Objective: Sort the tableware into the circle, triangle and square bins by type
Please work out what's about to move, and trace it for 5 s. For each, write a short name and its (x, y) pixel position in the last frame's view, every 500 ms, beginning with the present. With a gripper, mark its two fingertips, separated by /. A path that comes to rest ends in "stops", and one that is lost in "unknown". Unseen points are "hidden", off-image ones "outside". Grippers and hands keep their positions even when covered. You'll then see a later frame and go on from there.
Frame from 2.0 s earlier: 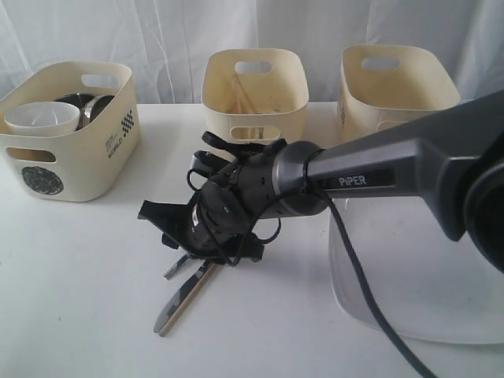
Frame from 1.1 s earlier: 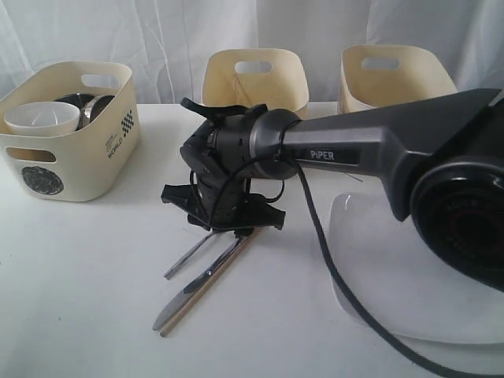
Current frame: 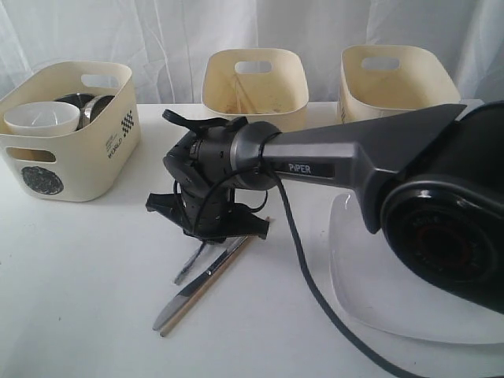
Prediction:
metal fork: (205, 244) (198, 232) (254, 121) (278, 64) (263, 100) (259, 132) hidden hidden hidden hidden hidden
wooden chopstick: (215, 276) (225, 283) (225, 283) (225, 283) (225, 283) (225, 283) (225, 283) (225, 283) (225, 283) (227, 284) (229, 286)
metal table knife: (198, 283) (215, 286) stops
robot's right gripper: (203, 237)/(211, 239) (198, 222)/(201, 222) (223, 129)/(226, 130) (270, 24)/(273, 26) (264, 79)/(268, 80) (266, 81)/(282, 84) (259, 192)/(277, 192) (232, 201)/(257, 203) (233, 209)/(257, 212) (241, 216)/(263, 217) (250, 228)/(272, 227)

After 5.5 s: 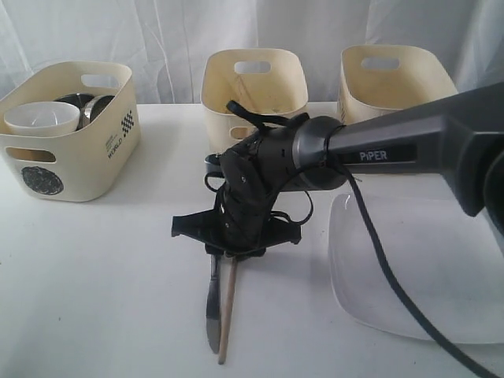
wooden chopstick: (231, 288) (246, 276) (262, 265) (304, 79) (282, 51) (270, 78) (260, 118) hidden hidden hidden hidden
cream bin with triangle mark: (255, 113) (255, 113) (255, 113) (255, 113) (255, 113) (255, 113) (255, 113) (254, 117) (253, 123) (252, 129) (252, 129)
robot's right gripper: (215, 258)/(238, 259) (224, 272)/(232, 273) (253, 259)/(256, 259) (303, 51)/(306, 52) (286, 19)/(289, 20) (263, 41)/(270, 44) (246, 82)/(263, 83) (207, 194)/(229, 187) (204, 201)/(230, 190) (214, 190)/(242, 179) (213, 237)/(244, 227)

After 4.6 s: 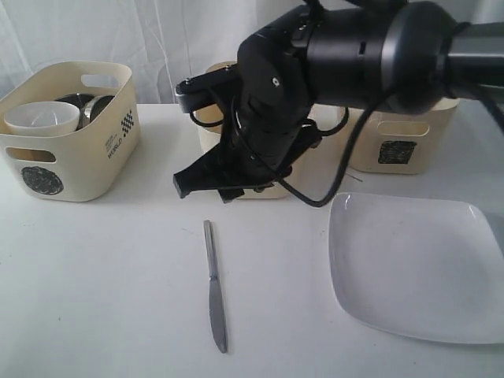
metal table knife: (215, 287) (215, 287) (215, 287) (216, 288) (216, 293) (212, 303) (210, 309) (210, 309) (210, 309) (215, 309) (208, 311)
robot's right gripper: (219, 194)/(248, 182) (208, 240)/(239, 230) (194, 262)/(228, 252) (185, 260)/(218, 252) (202, 261)/(209, 260) (235, 183)/(235, 183) (208, 238)/(239, 237) (194, 262)/(226, 254) (189, 264)/(221, 256) (197, 264)/(213, 260) (196, 268)/(204, 266)

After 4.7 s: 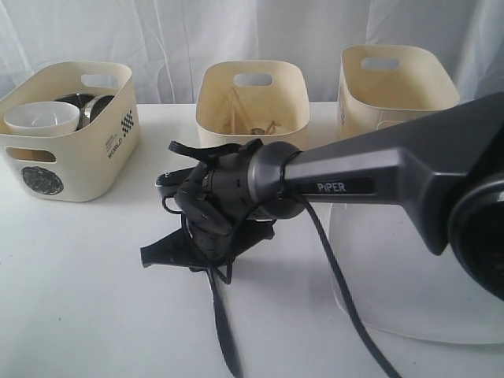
metal table knife: (219, 309) (201, 313) (212, 266) (226, 238) (247, 269) (257, 272) (256, 272) (256, 272) (255, 272) (243, 256) (249, 197)
robot's right gripper: (200, 263)/(208, 261) (185, 254)/(194, 253) (202, 239)/(211, 239) (238, 143)/(245, 146) (283, 122)/(284, 122) (237, 206)/(272, 210) (243, 212)/(278, 214) (245, 231)/(278, 233) (250, 237)/(257, 238) (232, 231)/(240, 232) (249, 163)/(255, 168)

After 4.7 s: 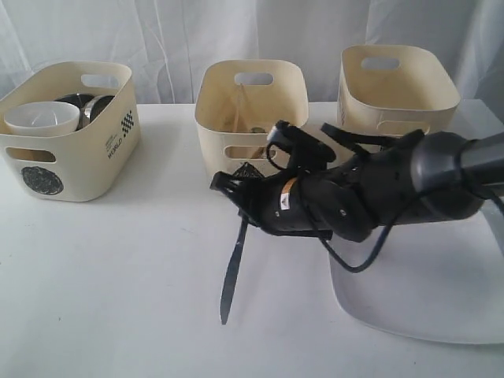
metal table knife: (238, 250) (257, 162) (276, 74) (266, 73) (254, 136) (250, 145) stops
robot's right gripper: (239, 208)/(246, 211) (252, 112)/(258, 117) (293, 30)/(298, 37) (276, 44)/(281, 49) (257, 71)/(268, 78) (293, 77)/(309, 77) (315, 134)/(333, 123) (313, 300)/(341, 260) (318, 326)/(344, 283) (332, 317)/(355, 278) (344, 306)/(353, 291)

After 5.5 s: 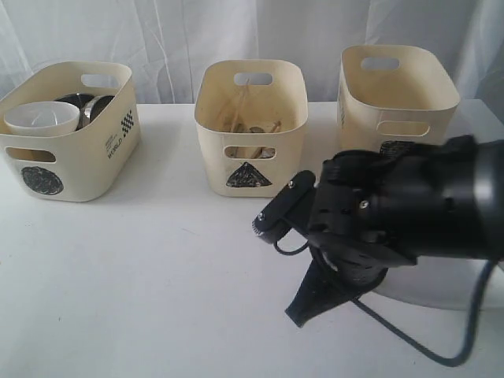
white square plate: (417, 243) (409, 224) (398, 185) (401, 140) (408, 85) (415, 30) (400, 15) (384, 39) (376, 71) (370, 96) (369, 94)
robot's right gripper: (338, 276)/(344, 269) (349, 228)/(353, 225) (366, 166)/(370, 165) (376, 120)/(382, 119) (415, 35)/(421, 33) outside outside (345, 21)/(349, 20) (333, 43)/(342, 40) (345, 5)/outside (408, 6)/(409, 6)

